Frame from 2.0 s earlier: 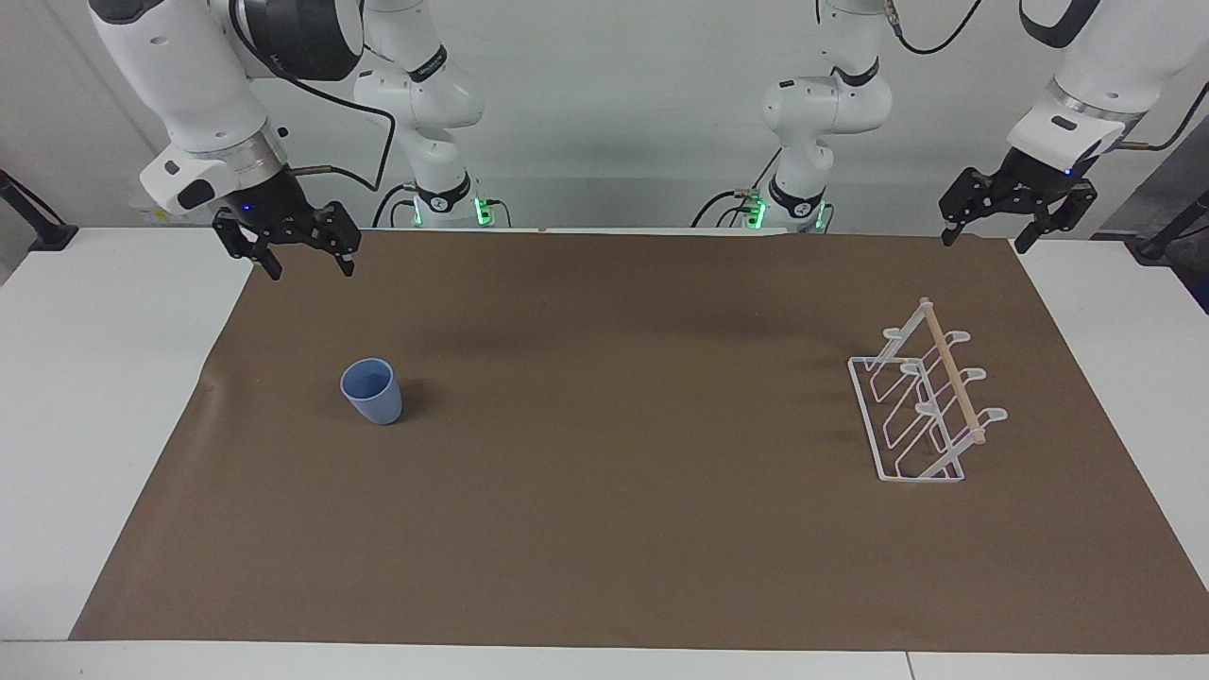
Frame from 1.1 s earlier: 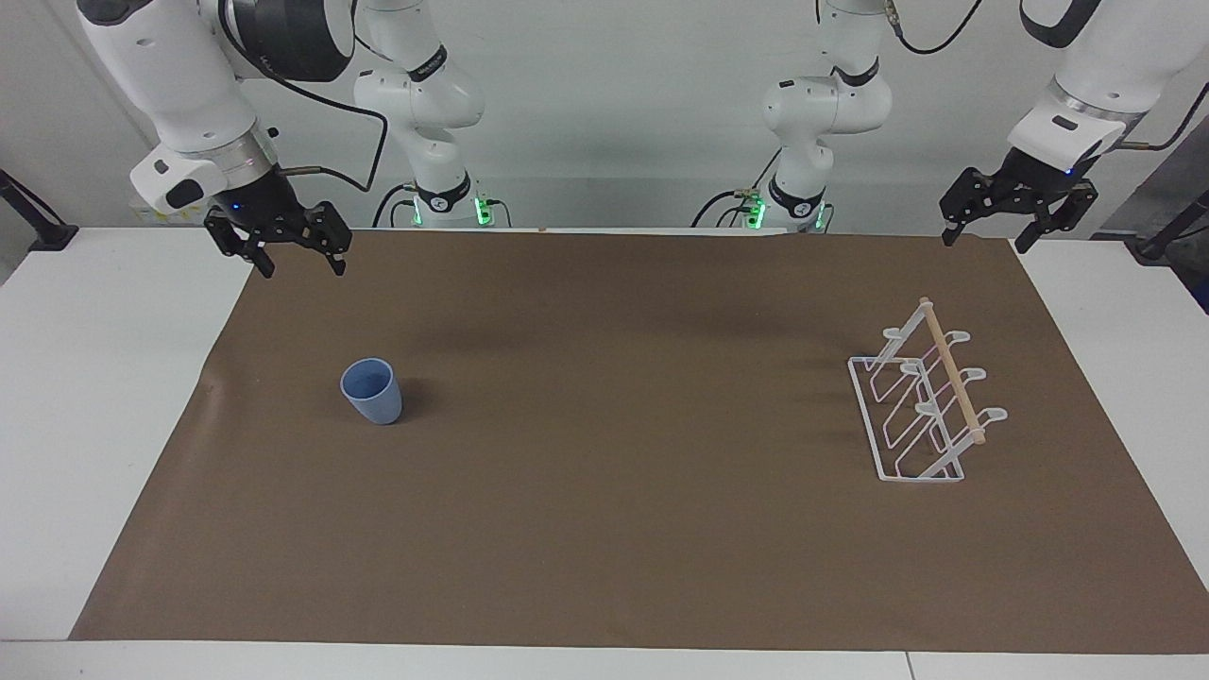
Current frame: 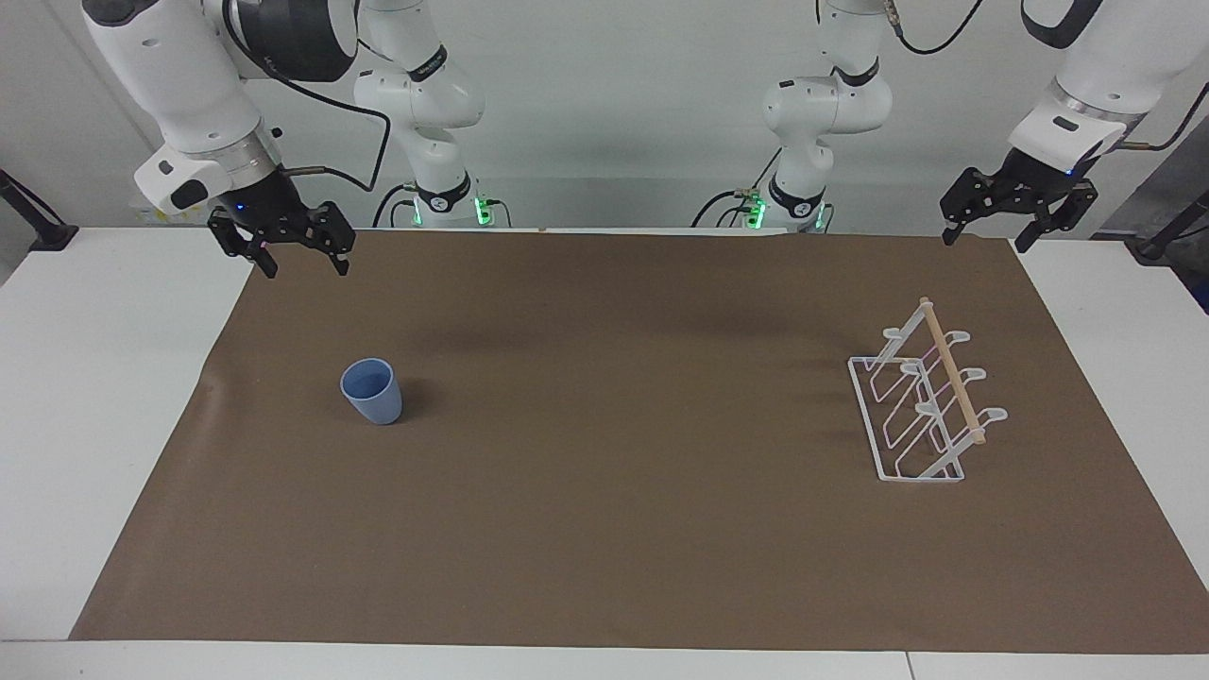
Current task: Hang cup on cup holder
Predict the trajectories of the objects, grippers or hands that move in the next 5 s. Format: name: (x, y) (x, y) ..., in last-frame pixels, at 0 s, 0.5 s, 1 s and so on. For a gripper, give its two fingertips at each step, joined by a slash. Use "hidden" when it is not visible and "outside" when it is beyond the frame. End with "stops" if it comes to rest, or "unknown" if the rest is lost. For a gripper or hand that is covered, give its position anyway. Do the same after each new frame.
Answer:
blue cup: (372, 391) (372, 391) (372, 391) (372, 391) (372, 391) (372, 391) (372, 391) (374, 393) (374, 395) (369, 402) (405, 403)
robot's right gripper: (275, 273)/(342, 270) (268, 285)/(337, 282) (293, 292)/(362, 287) (341, 345)/(403, 339) (359, 375)/(416, 369) (368, 385)/(423, 380) (375, 390)/(423, 386) (394, 392)/(407, 391) (397, 392)/(400, 392) (392, 397)/(396, 397) (427, 393)/(430, 392)

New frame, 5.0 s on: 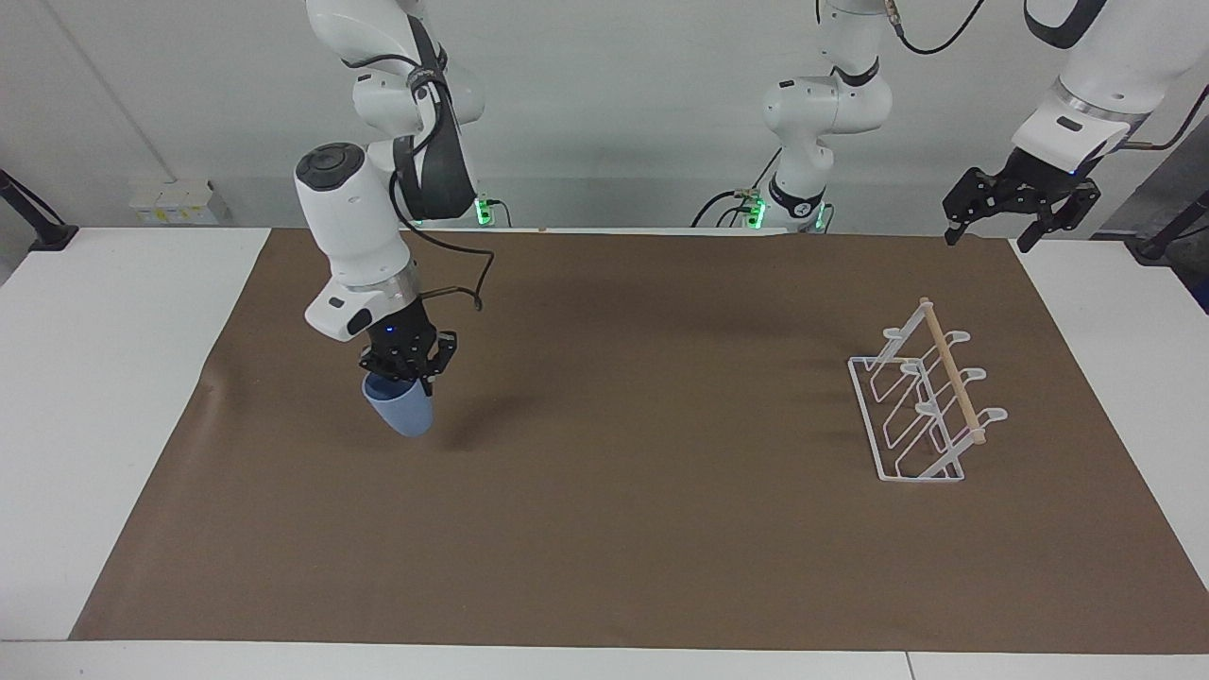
blue cup: (399, 404) (498, 385) (618, 342) (667, 315) (738, 263) (758, 245) (761, 241) (760, 240) stops
robot's left gripper: (956, 239)/(1024, 245) (956, 239)/(1024, 245) (975, 234)/(1042, 237) (936, 222)/(1003, 245) (860, 218)/(899, 265) (832, 215)/(853, 262) (789, 218)/(805, 264) (755, 221)/(768, 266) stops
robot's right gripper: (422, 393)/(426, 393) (522, 370)/(526, 368) (639, 323)/(642, 321) (733, 275)/(735, 273) (764, 233)/(767, 231) (770, 223)/(773, 221) (774, 220)/(777, 218) (772, 220)/(775, 218) (774, 218)/(776, 216) (764, 229)/(780, 216) (741, 237)/(784, 200)

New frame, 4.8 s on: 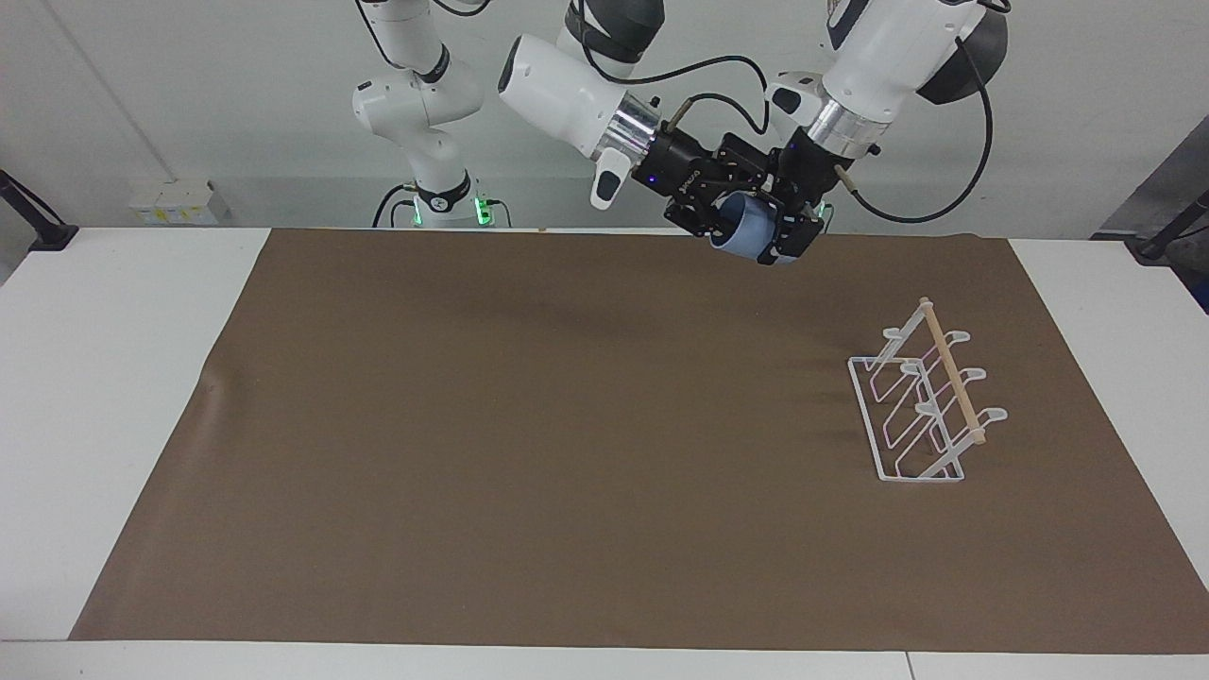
blue cup: (758, 229) (775, 236) (837, 249) (895, 267) (925, 304) (942, 331) (951, 364) (954, 380) stops
robot's left gripper: (752, 225)/(765, 262) (771, 233)/(787, 270) (834, 240)/(858, 274) (893, 254)/(920, 283) (926, 288)/(947, 321) (955, 325)/(971, 359) (969, 361)/(973, 396) stops
robot's right gripper: (746, 236)/(784, 203) (738, 239)/(781, 202) (717, 260)/(765, 218) (647, 308)/(700, 263) (534, 348)/(587, 312) (421, 342)/(481, 321) (397, 297)/(459, 290) (351, 264)/(415, 258) (352, 256)/(414, 253) (342, 260)/(404, 252) (338, 261)/(401, 253)

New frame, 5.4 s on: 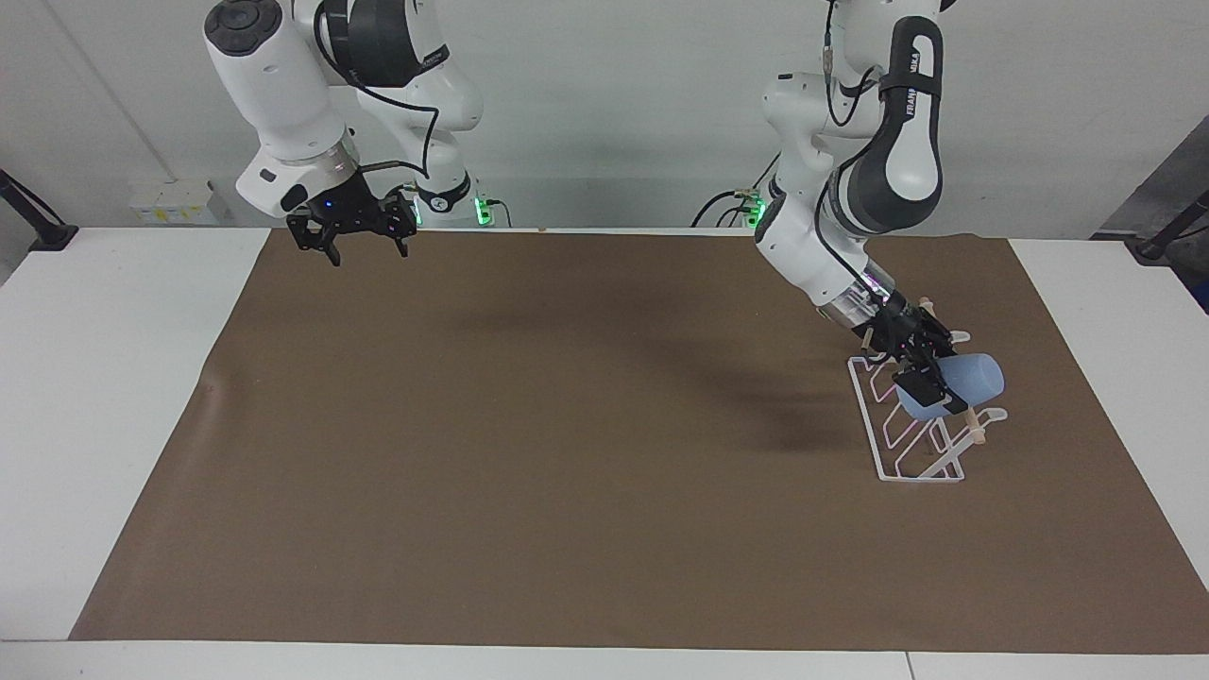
blue cup: (948, 385) (953, 393) (957, 396) (944, 410) (906, 427) stops
robot's left gripper: (968, 373)/(965, 408) (972, 381)/(968, 415) (975, 384)/(971, 418) (978, 383)/(974, 423) (977, 374)/(984, 413) (941, 350)/(983, 386) (928, 332)/(987, 362) (922, 266)/(987, 287) (932, 246)/(1002, 262) stops

